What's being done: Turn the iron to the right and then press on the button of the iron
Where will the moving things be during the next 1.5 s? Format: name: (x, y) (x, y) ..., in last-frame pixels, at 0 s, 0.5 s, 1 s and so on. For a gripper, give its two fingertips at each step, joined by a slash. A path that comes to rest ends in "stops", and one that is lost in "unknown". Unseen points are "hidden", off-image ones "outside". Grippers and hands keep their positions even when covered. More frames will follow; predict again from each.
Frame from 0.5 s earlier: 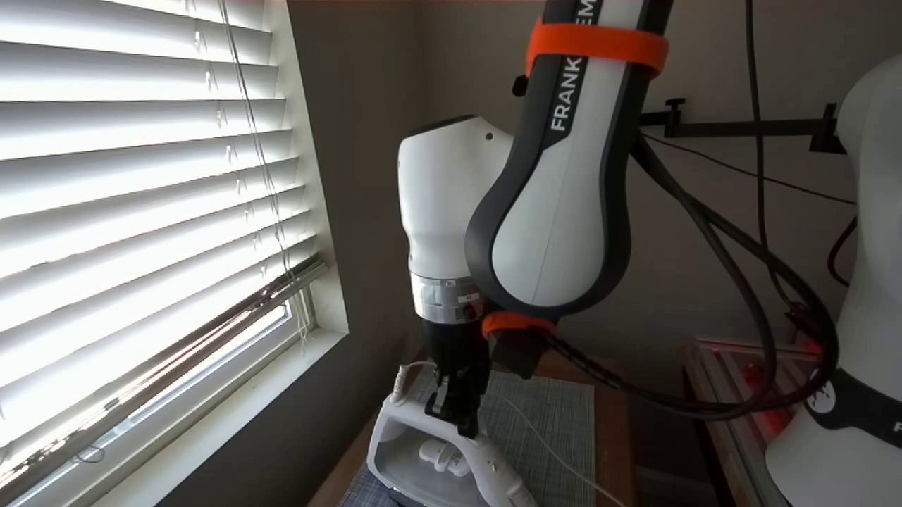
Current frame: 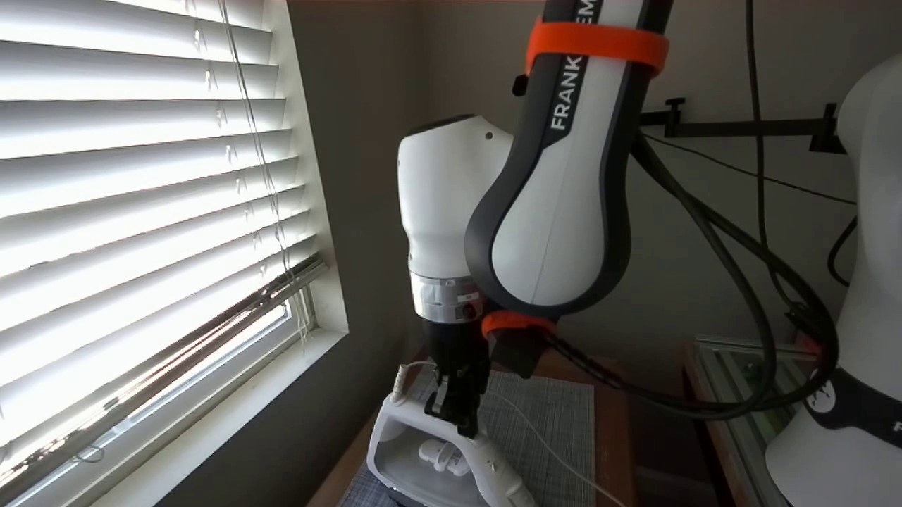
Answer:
white steam iron: (445, 462) (453, 454) (462, 449) (464, 448)
gripper: (468, 432)/(468, 432) (475, 419)/(461, 444) (469, 381)/(436, 426) (462, 356)/(426, 399)

